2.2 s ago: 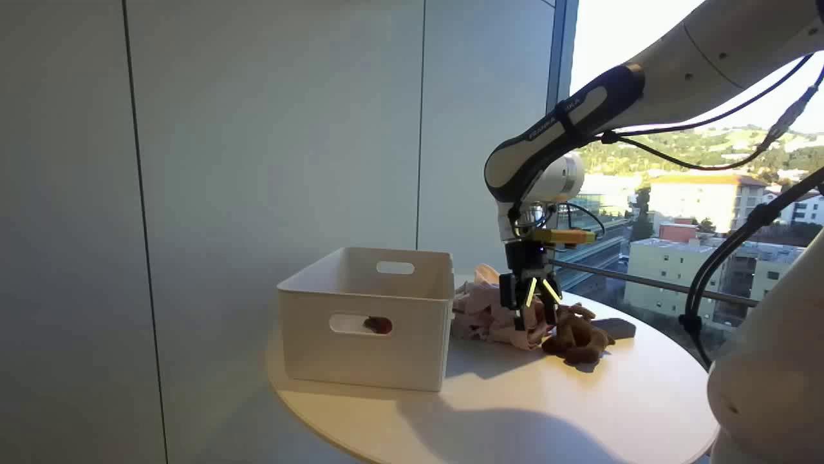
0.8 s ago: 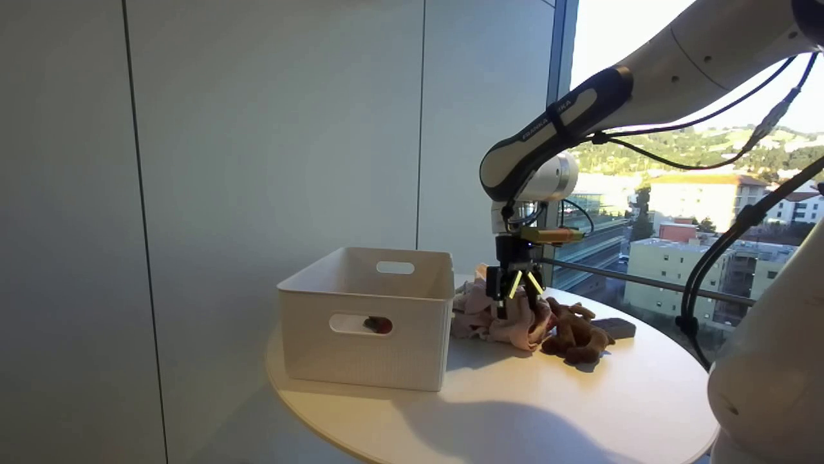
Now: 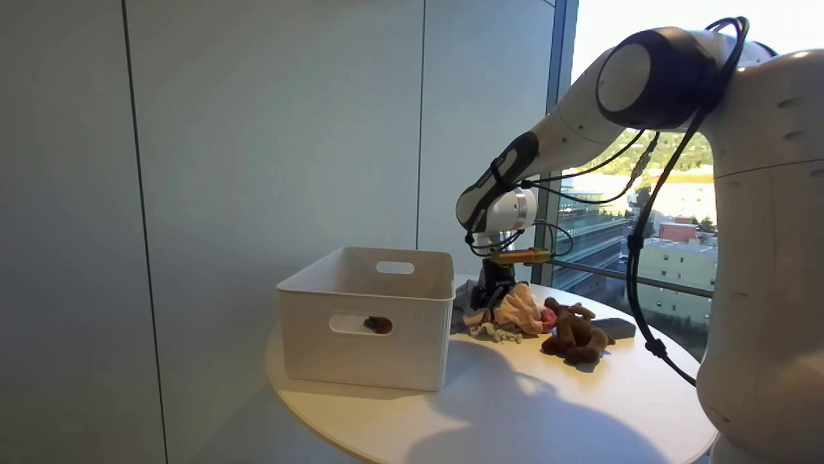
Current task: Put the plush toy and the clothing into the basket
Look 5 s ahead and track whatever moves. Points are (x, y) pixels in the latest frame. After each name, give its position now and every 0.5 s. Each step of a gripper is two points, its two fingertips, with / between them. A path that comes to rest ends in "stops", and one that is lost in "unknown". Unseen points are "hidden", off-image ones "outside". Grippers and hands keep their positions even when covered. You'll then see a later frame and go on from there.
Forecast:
pink and grey clothing bundle: (502, 311) (502, 307) (503, 281) (498, 261) (469, 241) (435, 229) (413, 281) (406, 291) (400, 299) stops
gripper: (520, 325)/(494, 329) (506, 317)/(495, 318) (502, 272)/(501, 272) (505, 233)/(504, 234) (456, 221)/(454, 222) (408, 209)/(407, 210) (402, 291)/(400, 293) (402, 284)/(393, 298) (449, 208)/(430, 222) (547, 230)/(523, 239) (599, 285)/(568, 293)

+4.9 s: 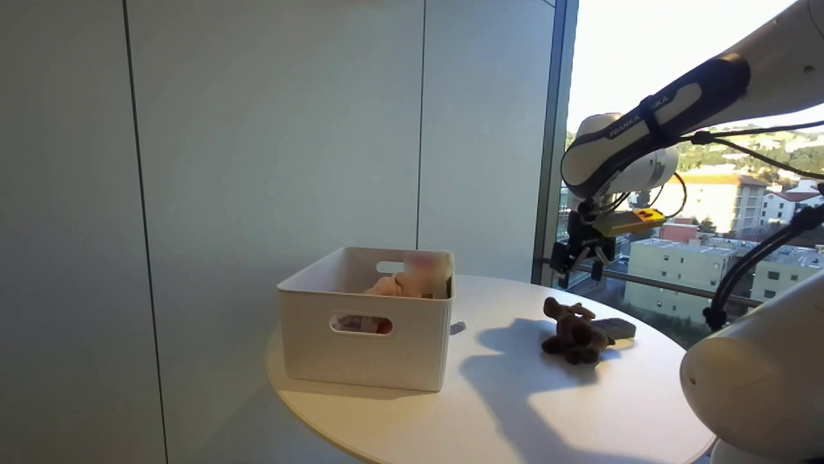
brown plush toy: (575, 334) (575, 334) (575, 336) (570, 334) (550, 313) (520, 276) (486, 257) (447, 257) (408, 258) (388, 287) (368, 317)
gripper: (595, 280)/(565, 288) (604, 313)/(573, 320) (587, 342)/(567, 349) (581, 342)/(572, 346) (556, 314)/(549, 318) (527, 276)/(522, 283) (495, 242)/(491, 252) (453, 211)/(449, 222) (411, 264)/(407, 274) (404, 286)/(401, 314) (415, 235)/(409, 267)

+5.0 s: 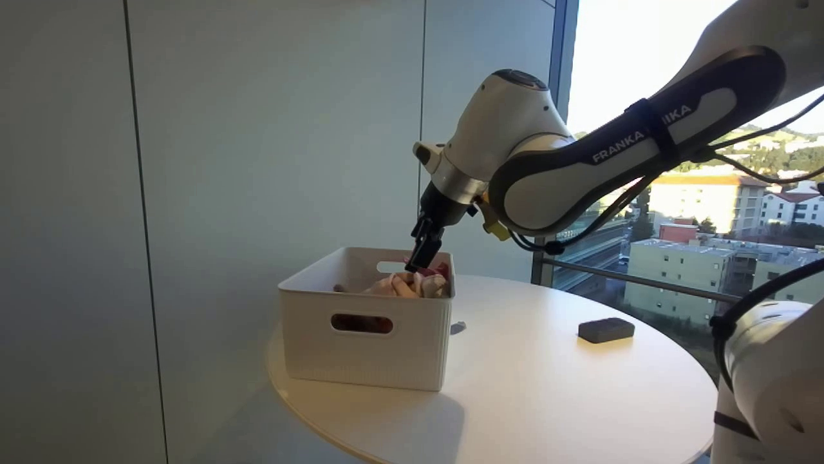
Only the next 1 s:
gripper: (415, 235)/(409, 267) (470, 206)/(455, 230) (550, 240)/(530, 257)

